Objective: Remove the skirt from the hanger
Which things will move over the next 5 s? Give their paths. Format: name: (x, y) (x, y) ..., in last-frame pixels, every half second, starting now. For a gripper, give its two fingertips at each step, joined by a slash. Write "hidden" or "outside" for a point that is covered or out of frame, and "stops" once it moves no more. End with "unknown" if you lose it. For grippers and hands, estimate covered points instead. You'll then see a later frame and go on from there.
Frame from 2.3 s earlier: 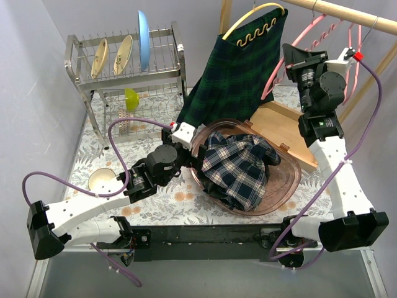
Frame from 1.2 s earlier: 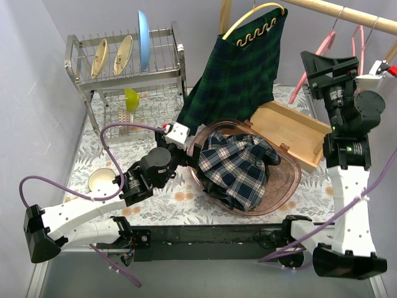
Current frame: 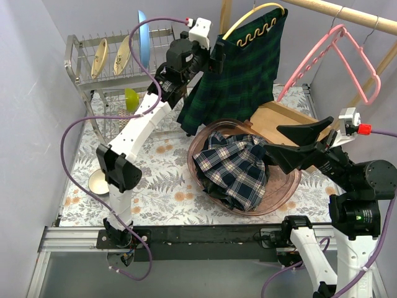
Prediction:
green plaid skirt: (236, 78) (236, 78) (236, 78) (236, 77) (238, 77) (243, 78) (247, 79) (248, 80) (252, 76) (245, 75) (227, 78)
yellow hanger: (252, 27) (252, 27) (252, 27) (254, 28) (260, 29) (267, 31) (271, 33) (275, 31) (278, 25) (269, 21) (253, 21)
pink hanger: (312, 60) (316, 60) (316, 62) (318, 64) (320, 64) (322, 63) (322, 62) (321, 62) (318, 62) (317, 60) (317, 57)
robot's left gripper: (204, 48)/(224, 55) (216, 54)/(229, 61) (222, 52)/(231, 57) (225, 49)/(232, 53) (231, 43)/(238, 47) (230, 46)/(241, 52) (238, 49)/(240, 51) (240, 42)/(242, 44) (241, 32)/(244, 34) (235, 35)/(237, 37) (219, 34)/(221, 36)
robot's right gripper: (265, 141)/(277, 125) (264, 142)/(275, 125) (265, 140)/(277, 123) (265, 138)/(277, 122) (265, 136)/(277, 121) (265, 136)/(278, 121) (265, 136)/(278, 121) (265, 135)/(279, 120) (267, 132)/(281, 118) (272, 118)/(285, 109) (273, 85)/(279, 85)

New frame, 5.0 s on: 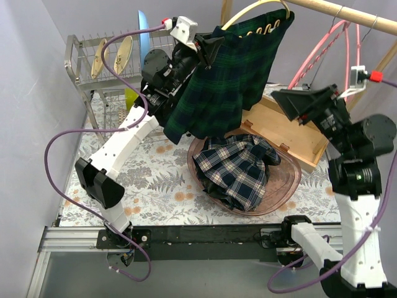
green plaid skirt: (228, 78) (218, 81) (210, 89) (200, 97) (199, 96) (199, 98) (186, 134) (183, 153) (182, 158) stops
yellow hanger: (254, 21) (238, 14) (230, 22) (223, 30) (222, 31) (224, 32) (221, 33) (248, 37) (264, 39) (269, 40) (278, 41)
robot's left gripper: (219, 33)/(222, 35) (198, 33)/(201, 35) (184, 52)/(187, 54) (177, 56)/(180, 58) (177, 57)/(180, 60) (179, 59)/(182, 62) (166, 69)/(178, 80) (169, 94)/(181, 103) (161, 137)/(181, 135) (170, 152)/(179, 152) (182, 117)/(182, 117)
robot's right gripper: (273, 88)/(280, 88) (271, 43)/(273, 48) (213, 32)/(216, 40) (191, 37)/(195, 44) (200, 42)/(204, 49) (185, 31)/(190, 38) (191, 29)/(191, 29) (220, 27)/(220, 27) (222, 46)/(223, 46) (238, 46)/(238, 46) (240, 50)/(241, 50)

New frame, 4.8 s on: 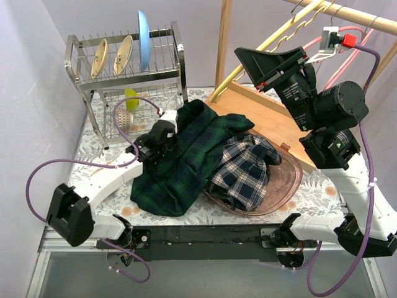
green plaid skirt: (183, 158) (183, 158) (183, 158) (184, 156) (186, 135) (199, 113) (226, 125) (231, 143) (229, 163) (228, 168) (225, 167)
yellow hanger: (272, 40) (285, 42) (300, 43) (305, 45) (312, 45) (330, 52) (349, 64) (357, 68) (350, 71) (344, 71) (340, 72)
robot's left gripper: (178, 145)/(178, 145) (174, 95)/(189, 99) (184, 120)/(199, 128) (193, 128)/(193, 128) (196, 74)/(196, 74) (198, 23)/(198, 23) (250, 37)/(250, 37) (254, 44)/(254, 44) (239, 143)/(239, 143) (240, 163)/(248, 165) (224, 122)/(244, 127)
robot's right gripper: (238, 48)/(238, 48) (243, 53)/(243, 53) (254, 57)/(254, 57) (257, 57)/(258, 57) (259, 56)/(259, 56) (286, 55)/(286, 55) (316, 58)/(316, 58) (314, 60)/(314, 60) (308, 64)/(308, 64) (299, 67)/(300, 67) (294, 68)/(295, 68)

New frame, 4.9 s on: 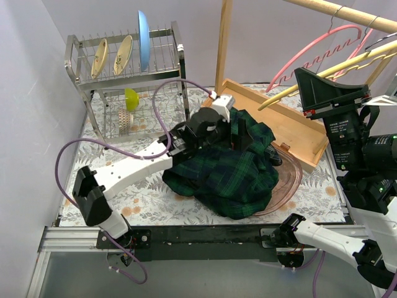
green plaid skirt: (225, 167) (225, 167) (225, 168) (225, 168) (226, 174) (224, 173) (223, 172) (223, 172) (225, 170) (231, 165) (237, 160)
yellow hanger: (341, 71) (336, 74) (336, 73) (336, 73) (336, 74) (340, 77) (337, 77) (333, 76) (330, 75) (333, 76) (337, 79)
robot's left gripper: (232, 133)/(252, 138) (219, 104)/(236, 107) (234, 117)/(239, 118) (245, 114)/(245, 114) (248, 182)/(248, 183) (239, 156)/(257, 165) (173, 140)/(191, 138) (168, 168)/(181, 162) (180, 158)/(180, 158) (232, 133)/(232, 133) (251, 105)/(251, 105)
robot's right gripper: (296, 67)/(297, 67) (290, 72)/(290, 72) (291, 72)/(292, 72) (291, 72)/(292, 72) (291, 73)/(291, 73) (296, 74)/(297, 74) (294, 75)/(294, 75) (289, 75)/(289, 75) (283, 75)/(283, 75) (287, 75)/(288, 75) (294, 78)/(295, 78)

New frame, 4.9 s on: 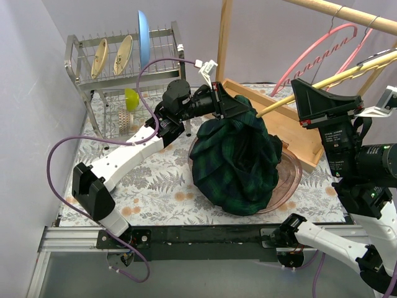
green plaid skirt: (236, 160) (240, 160) (238, 164) (236, 164) (238, 167) (238, 168) (237, 167) stops
yellow hanger: (337, 78) (341, 82) (343, 84) (341, 86) (334, 84) (334, 84) (332, 83) (326, 80) (307, 76) (288, 76) (281, 84)
robot's left gripper: (249, 107)/(249, 107) (250, 108)/(250, 108) (221, 171)/(223, 171) (223, 148)/(238, 151) (235, 141)/(245, 142) (238, 147)/(254, 150) (232, 129)/(251, 135) (220, 132)/(238, 141) (204, 105)/(220, 125) (219, 107)/(232, 124) (232, 121)/(233, 122)
robot's right gripper: (293, 77)/(294, 77) (298, 79)/(299, 79) (300, 81)/(301, 81) (297, 83)/(298, 83) (292, 82)/(293, 82) (291, 82)/(291, 82) (291, 83)/(292, 83) (281, 84)/(281, 84) (256, 88)/(256, 88) (239, 89)/(239, 89) (239, 92)/(240, 92)

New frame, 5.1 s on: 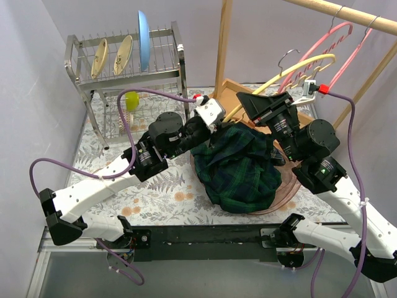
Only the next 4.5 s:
yellow hanger: (279, 86) (251, 81) (229, 86) (217, 97) (211, 114) (217, 100) (240, 58) (247, 32) (248, 30) (243, 25)
pink hanger: (315, 53) (313, 49) (301, 45) (298, 43) (301, 45) (297, 48) (305, 55) (304, 52) (303, 55) (298, 55)
robot's left gripper: (231, 120)/(232, 121) (214, 118)/(215, 119) (197, 123)/(198, 124) (194, 130)/(196, 131) (188, 127)/(189, 128) (191, 114)/(192, 115) (228, 71)/(229, 72) (235, 44)/(237, 45) (222, 50)/(238, 57) (192, 80)/(214, 95)
robot's right gripper: (239, 92)/(241, 93) (262, 96)/(271, 95) (286, 112)/(293, 104) (296, 114)/(305, 106) (298, 114)/(307, 106) (298, 114)/(307, 106) (290, 114)/(300, 105) (310, 124)/(317, 113) (285, 121)/(294, 112) (245, 138)/(264, 131)

